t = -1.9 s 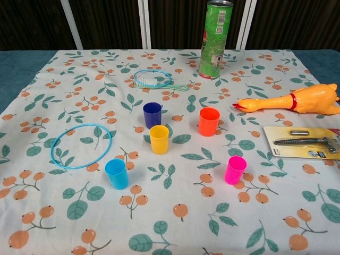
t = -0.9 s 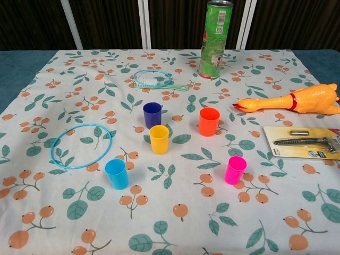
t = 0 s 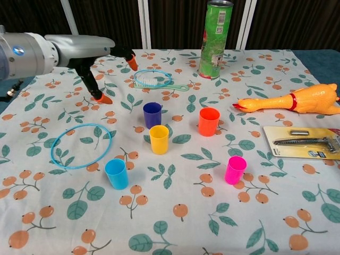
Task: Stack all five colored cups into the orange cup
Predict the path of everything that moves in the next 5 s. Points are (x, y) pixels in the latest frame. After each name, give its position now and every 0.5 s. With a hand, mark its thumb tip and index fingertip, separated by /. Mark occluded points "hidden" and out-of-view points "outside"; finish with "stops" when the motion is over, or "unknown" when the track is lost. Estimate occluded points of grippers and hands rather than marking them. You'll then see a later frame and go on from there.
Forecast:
dark blue cup: (152, 115) (152, 115) (152, 115) (152, 115) (152, 115) (153, 114) (162, 107) (198, 85) (211, 93) (213, 100) (210, 103)
left robot hand: (111, 103)/(135, 70) (134, 113)/(154, 85) (140, 119)/(156, 96) (142, 121)/(154, 103) (144, 121)/(156, 104) (147, 120)/(158, 103) (157, 112)/(166, 95) (193, 91)/(202, 70) (205, 99)/(214, 79) (208, 106)/(216, 87) (205, 109)/(213, 90)

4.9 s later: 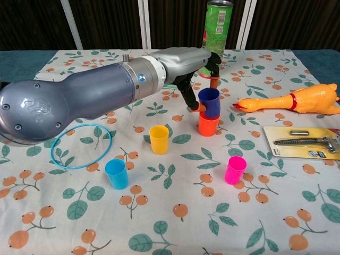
dark blue cup: (210, 103) (210, 111) (209, 122) stops
yellow cup: (159, 140) (159, 140) (159, 140) (159, 140) (159, 140) (159, 140) (159, 140) (159, 140) (161, 130) (186, 106) (213, 94)
left robot hand: (205, 109)/(213, 89) (205, 110)/(218, 85) (188, 106)/(209, 71) (149, 112)/(170, 81) (134, 138)/(155, 113) (148, 146)/(167, 124) (155, 146)/(170, 127) (157, 145)/(168, 129) (160, 135)/(170, 120) (186, 110)/(194, 94) (214, 99)/(220, 81)

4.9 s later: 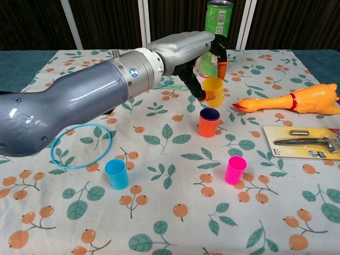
yellow cup: (213, 92) (211, 101) (208, 112) (209, 121) stops
light blue cup: (117, 174) (117, 174) (117, 174) (117, 174) (117, 174) (117, 174) (117, 174) (117, 174) (117, 174) (124, 165) (161, 121)
left robot hand: (214, 97)/(220, 80) (211, 105)/(217, 89) (207, 113)/(220, 88) (181, 116)/(205, 79) (123, 111)/(150, 78) (85, 138)/(118, 107) (86, 168)/(119, 140) (101, 177)/(130, 154) (106, 177)/(129, 159) (115, 166)/(131, 152) (152, 122)/(165, 107)

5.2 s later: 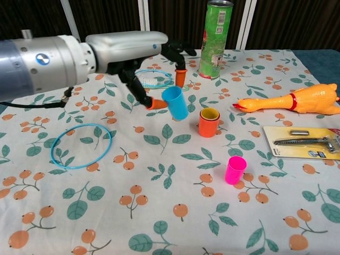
light blue cup: (175, 103) (213, 97) (208, 99) (208, 109) (210, 121) stops
left robot hand: (166, 105)/(179, 88) (208, 99)/(216, 83) (203, 102)/(210, 87) (196, 104)/(210, 77) (180, 96)/(207, 47) outside outside outside outside outside outside
right robot hand: outside outside outside outside outside outside outside (320, 172)/(296, 120) (275, 179)/(245, 133) (250, 177)/(226, 144) (243, 176)/(226, 151)

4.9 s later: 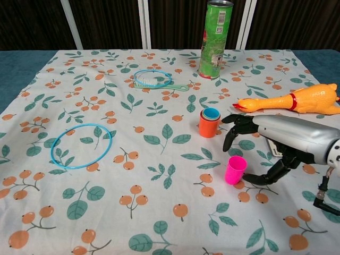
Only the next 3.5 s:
pink cup: (235, 170) (235, 170) (235, 171) (234, 143) (230, 104) (218, 99) (213, 108) (210, 120)
right robot hand: (243, 176)/(225, 150) (242, 175)/(230, 155) (239, 175)/(230, 158) (238, 146)/(229, 130) (234, 106)/(227, 90) (220, 98)/(215, 85) (219, 104)/(212, 86) (235, 96)/(219, 49)

